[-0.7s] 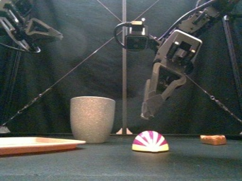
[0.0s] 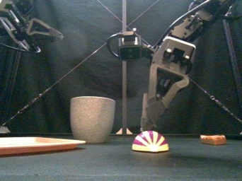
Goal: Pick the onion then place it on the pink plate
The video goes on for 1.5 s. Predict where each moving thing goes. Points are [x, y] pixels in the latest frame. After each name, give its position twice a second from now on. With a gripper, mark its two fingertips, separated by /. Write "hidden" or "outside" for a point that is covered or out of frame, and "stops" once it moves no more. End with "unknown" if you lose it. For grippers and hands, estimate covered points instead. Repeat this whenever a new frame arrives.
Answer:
purple and white onion wedge: [150, 142] [150, 142] [135, 127] [126, 118]
right gripper: [153, 128]/[142, 131] [159, 145]/[149, 142] [141, 130]/[134, 128] [130, 121]/[125, 119]

